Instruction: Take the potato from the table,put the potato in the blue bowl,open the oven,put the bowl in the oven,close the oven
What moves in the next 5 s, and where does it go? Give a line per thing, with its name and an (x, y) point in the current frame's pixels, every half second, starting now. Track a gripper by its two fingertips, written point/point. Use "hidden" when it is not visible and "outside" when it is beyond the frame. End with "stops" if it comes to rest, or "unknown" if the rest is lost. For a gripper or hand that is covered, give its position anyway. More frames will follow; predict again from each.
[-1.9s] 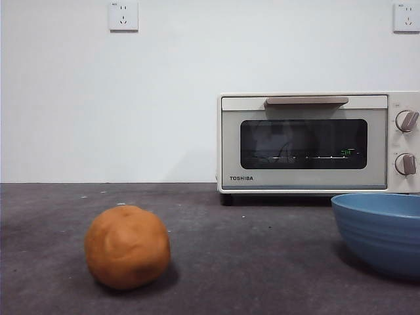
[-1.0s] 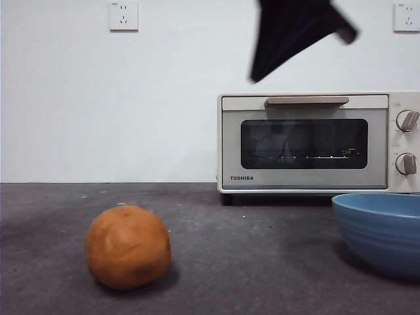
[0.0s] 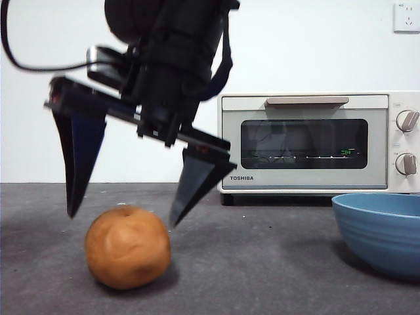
brown potato: (127, 247) (137, 220) (209, 94) (369, 72) (401, 182) (395, 195) (403, 225) stops
left gripper: outside outside outside outside outside outside (62, 46)/(66, 42) (205, 64)/(207, 61) (273, 63)/(276, 61) (286, 89)/(289, 87) (291, 100)/(295, 97)
right gripper: (71, 217)/(173, 227) (96, 220)/(176, 220) (174, 90)/(244, 92) (342, 77)/(393, 66) (379, 187)/(419, 178) (368, 185)/(411, 176) (360, 147)/(369, 139) outside outside outside outside

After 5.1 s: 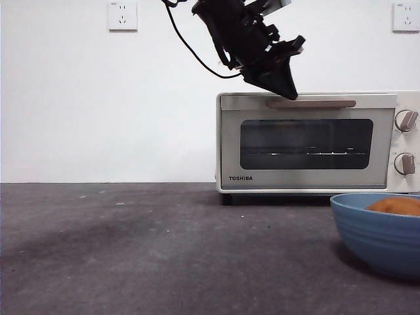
blue bowl: (402, 235) (402, 235) (402, 235) (402, 235) (402, 235) (402, 235) (402, 235) (402, 235) (398, 224) (366, 183) (325, 136)
oven door with glass window: (306, 142) (314, 151) (322, 177) (322, 192) stops
left gripper: (293, 100)/(297, 98) (309, 128)/(313, 126) (308, 189)/(313, 186) (284, 174)/(289, 172) (281, 131)/(285, 129) outside outside outside outside outside outside
right gripper: outside outside outside outside outside outside outside (419, 191)/(419, 194) (419, 217)/(419, 219) (408, 178)/(408, 180) (364, 135)/(365, 138)

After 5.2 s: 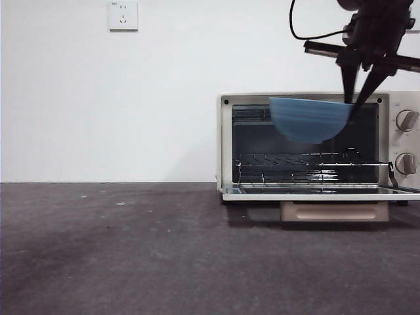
blue bowl: (310, 119) (306, 137) (309, 142) stops
left gripper: outside outside outside outside outside outside outside (201, 94)/(204, 90) (206, 169)/(208, 166) (207, 200)/(210, 198) (213, 211)/(216, 209)
right gripper: (347, 119)/(349, 122) (337, 137)/(340, 140) (337, 141)/(342, 143) (329, 138)/(345, 142) (331, 87)/(348, 93) (333, 35)/(352, 44) outside outside outside outside outside

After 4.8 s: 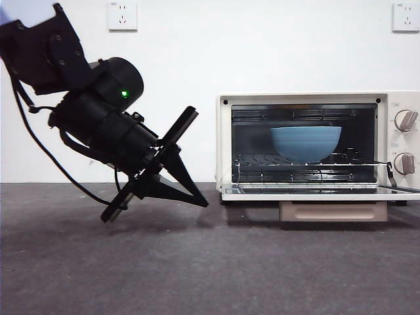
blue bowl: (306, 144) (306, 144) (306, 144) (305, 140) (299, 136) stops
oven door with glass window: (322, 194) (322, 194) (322, 193) (322, 184) (311, 144) (304, 142) stops
left gripper: (205, 207)/(208, 204) (223, 216)/(225, 214) (226, 212)/(229, 210) (229, 200)/(232, 197) (252, 131)/(254, 129) (242, 114)/(244, 112) (232, 101)/(234, 99) (219, 58)/(220, 56) outside outside outside

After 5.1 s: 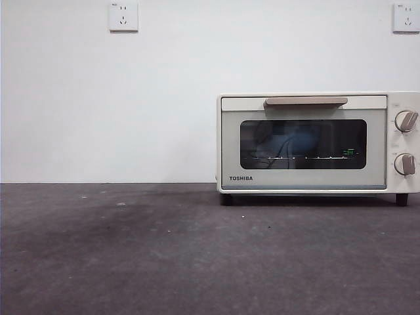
right gripper: outside outside (353, 37)/(357, 39) (342, 25)/(346, 28) (342, 25)/(346, 28) (342, 25)/(346, 28) (342, 25)/(346, 28) (342, 25)/(346, 28) outside outside outside

